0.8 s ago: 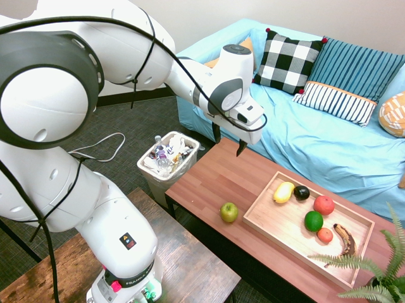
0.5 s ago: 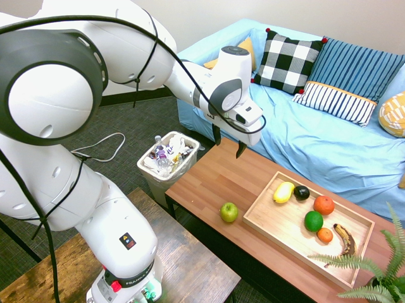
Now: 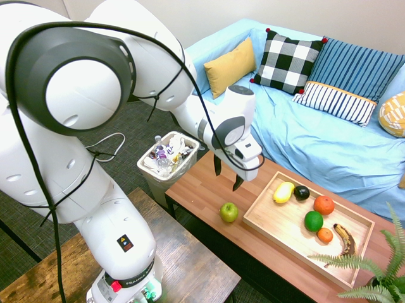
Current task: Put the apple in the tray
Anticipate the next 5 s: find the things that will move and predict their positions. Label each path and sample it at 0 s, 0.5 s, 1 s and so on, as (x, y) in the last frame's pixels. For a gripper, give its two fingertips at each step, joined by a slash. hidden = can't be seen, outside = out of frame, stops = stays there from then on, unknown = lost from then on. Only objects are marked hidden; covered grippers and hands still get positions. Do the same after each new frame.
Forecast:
green apple: (229, 212) (229, 212) (229, 212) (229, 212) (229, 212) (231, 210) (247, 207) (272, 208) (282, 216) stops
gripper: (236, 186)/(221, 172) (232, 207)/(220, 192) (229, 217)/(220, 201) (231, 215)/(223, 199) (231, 217)/(223, 201) (231, 216)/(224, 202) (249, 210)/(242, 197) (275, 212)/(267, 198) (285, 222)/(279, 209) (285, 219)/(280, 206) (288, 221)/(281, 205)

